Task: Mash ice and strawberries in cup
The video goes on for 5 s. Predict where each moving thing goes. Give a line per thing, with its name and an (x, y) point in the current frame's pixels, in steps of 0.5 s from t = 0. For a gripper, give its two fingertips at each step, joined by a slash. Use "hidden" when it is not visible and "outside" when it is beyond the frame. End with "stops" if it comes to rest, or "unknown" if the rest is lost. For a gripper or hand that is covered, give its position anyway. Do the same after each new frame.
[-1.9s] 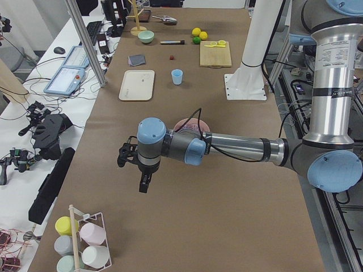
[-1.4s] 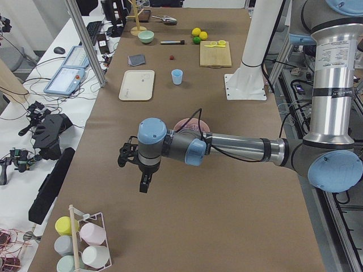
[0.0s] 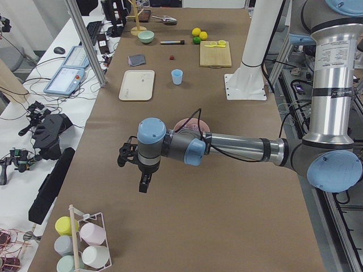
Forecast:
robot's left gripper: (145, 191)/(150, 172) (144, 193)/(150, 173) (143, 192)/(149, 173) (147, 197)/(153, 178) (150, 199)/(155, 179) (151, 199)/(156, 179) (155, 170)/(159, 152) (172, 140)/(175, 126) (182, 128)/(187, 116) (185, 129)/(189, 119) (186, 133)/(190, 124)

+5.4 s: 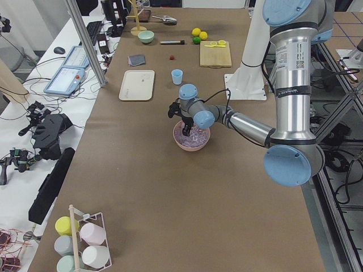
clear ice cube: (189, 137) (189, 137) (189, 137) (189, 137) (184, 130) (179, 122) (178, 105) (177, 87) (176, 75) hidden hidden
robot's left gripper: (188, 136)/(191, 127) (187, 139)/(191, 130) (190, 138)/(193, 130) (191, 137)/(193, 133) (190, 135)/(192, 131) (180, 120)/(182, 116) (171, 87)/(172, 83) (174, 75)/(175, 71) (176, 72)/(177, 67) (177, 72)/(177, 68) (174, 74)/(177, 63)

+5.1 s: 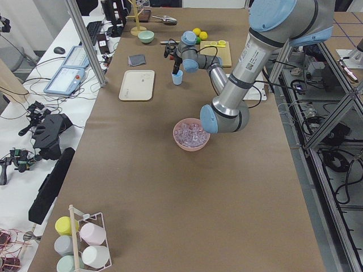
robot's left gripper: (173, 74)/(176, 63) (166, 89)/(171, 78) (176, 117)/(180, 105) (188, 130)/(190, 119) (194, 135)/(195, 126) (194, 136)/(195, 128) (194, 137)/(195, 129) (194, 140)/(195, 133) stops

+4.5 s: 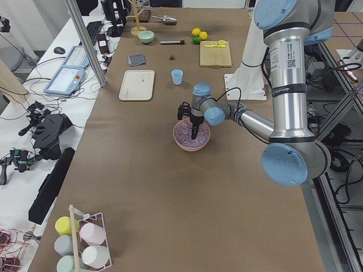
clear ice cube: (193, 139) (191, 139) (189, 138) (187, 136) (180, 119) (171, 90) (171, 76) (171, 68) hidden hidden hidden
robot's left gripper: (193, 139)/(194, 133) (193, 139)/(194, 134) (190, 138)/(191, 135) (186, 136)/(187, 133) (179, 112)/(180, 109) (169, 83)/(170, 80) (173, 68)/(174, 65) (168, 69)/(169, 67) (172, 72)/(173, 70) (174, 74)/(175, 69) (173, 72)/(175, 61)

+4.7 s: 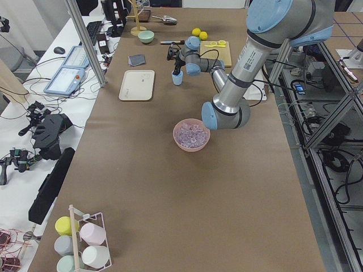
robot's left gripper: (174, 74)/(175, 67) (171, 72)/(175, 62) (169, 90)/(175, 80) (179, 108)/(185, 98) (181, 124)/(188, 114) (182, 135)/(189, 126) (188, 138)/(194, 129) (190, 141)/(196, 133) (191, 142)/(196, 136) stops

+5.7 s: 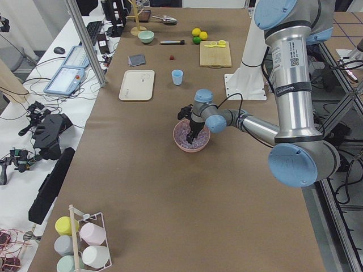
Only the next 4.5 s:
clear ice cube: (190, 143) (190, 143) (191, 142) (187, 129) (177, 105) (169, 81) hidden hidden hidden hidden
robot's left gripper: (190, 144)/(195, 138) (191, 144)/(195, 138) (192, 142)/(194, 140) (192, 138)/(194, 136) (179, 112)/(181, 109) (168, 81)/(170, 78) (175, 71)/(176, 68) (175, 70)/(176, 67) (174, 72)/(175, 69) (173, 72)/(177, 63)

